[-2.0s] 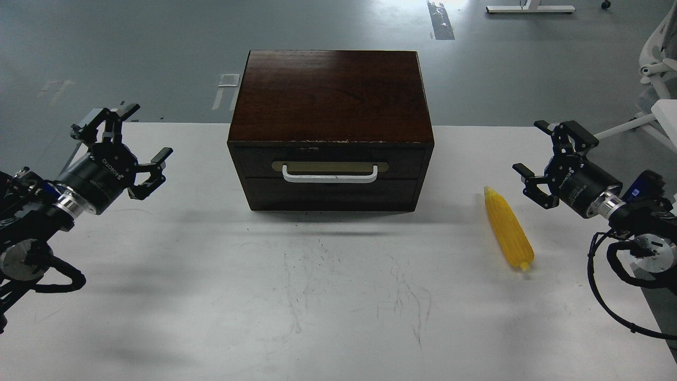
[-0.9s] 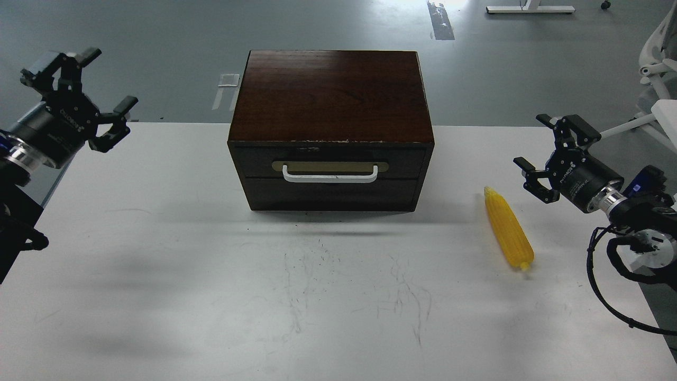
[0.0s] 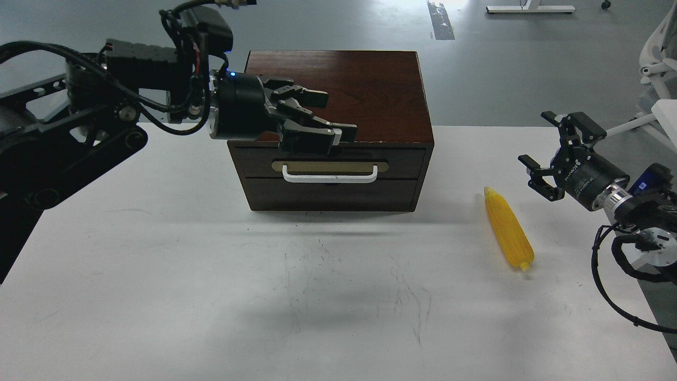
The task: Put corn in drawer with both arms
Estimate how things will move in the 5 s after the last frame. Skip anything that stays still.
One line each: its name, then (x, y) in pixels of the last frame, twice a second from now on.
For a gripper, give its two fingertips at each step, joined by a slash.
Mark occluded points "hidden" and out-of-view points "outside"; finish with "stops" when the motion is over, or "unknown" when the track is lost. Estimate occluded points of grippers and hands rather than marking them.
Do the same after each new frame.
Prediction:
dark wooden drawer with white handle: (330, 163) (330, 163) (330, 163) (330, 163) (330, 163) (330, 163) (332, 171) (330, 187) stops
robot's left gripper: (356, 129)/(331, 100) (350, 196)/(337, 149) (353, 214)/(343, 168) (345, 213)/(333, 169) (343, 214)/(331, 171) (339, 219)/(327, 176) (347, 248)/(340, 202) (345, 278)/(343, 227) (342, 273)/(341, 222) (345, 250)/(344, 197) (323, 178)/(301, 158)
robot's right gripper: (548, 116)/(524, 155) (552, 113)/(528, 153) (555, 113)/(531, 153) (555, 114)/(531, 154) (563, 114)/(539, 154) (564, 113)/(539, 153) (564, 113)/(539, 153) (573, 112)/(548, 152) stops

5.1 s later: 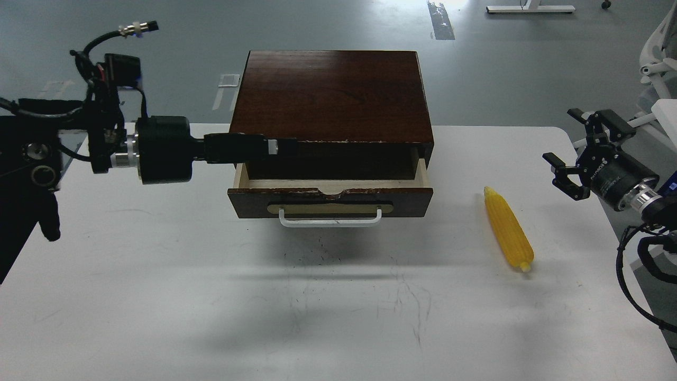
yellow corn cob: (509, 230) (509, 230) (509, 230) (509, 230) (509, 230) (509, 230) (509, 230) (509, 230) (502, 211) (463, 126) (390, 95)
robot's left gripper: (300, 145)/(281, 146) (172, 58)/(197, 109) (137, 92)/(169, 135) (135, 94)/(168, 137) (136, 95)/(169, 137) (135, 93)/(168, 136) (133, 93)/(167, 136) (133, 93)/(166, 135) (133, 93)/(166, 136) (129, 88)/(163, 130) (123, 84)/(158, 127)
robot's right gripper: (575, 113)/(550, 153) (575, 113)/(550, 153) (565, 124)/(552, 163) (543, 146)/(560, 171) (504, 213)/(532, 222) (501, 224)/(531, 228) (494, 227)/(526, 228) (497, 232)/(511, 232) (498, 229)/(504, 229) (479, 124)/(486, 123) (374, 105)/(379, 98)

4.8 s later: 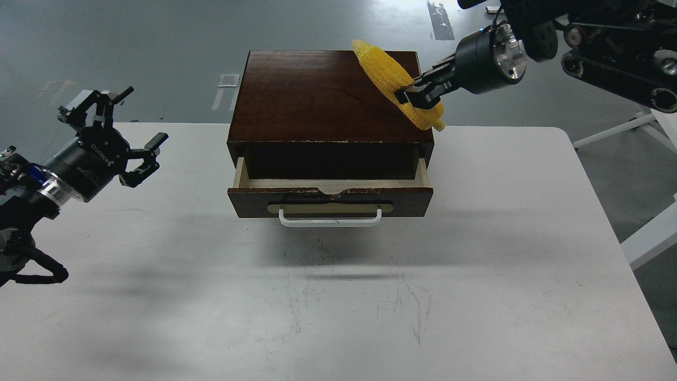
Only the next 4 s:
yellow corn cob: (399, 86) (369, 115) (340, 144) (331, 161) (331, 169) (331, 177) stops
robot's left gripper: (125, 85)/(160, 128) (119, 83)/(154, 126) (114, 81)/(150, 125) (113, 81)/(149, 125) (113, 81)/(149, 125) (113, 81)/(148, 125) (119, 85)/(154, 128) (125, 95)/(159, 137) (133, 99)/(166, 141)
robot's right gripper: (406, 97)/(413, 92) (341, 146)/(344, 137) (344, 161)/(344, 151) (346, 179)/(348, 155) (345, 187)/(348, 145) (350, 128)/(368, 82) (422, 58)/(446, 71) (518, 68)/(503, 109) (508, 116)/(486, 152)

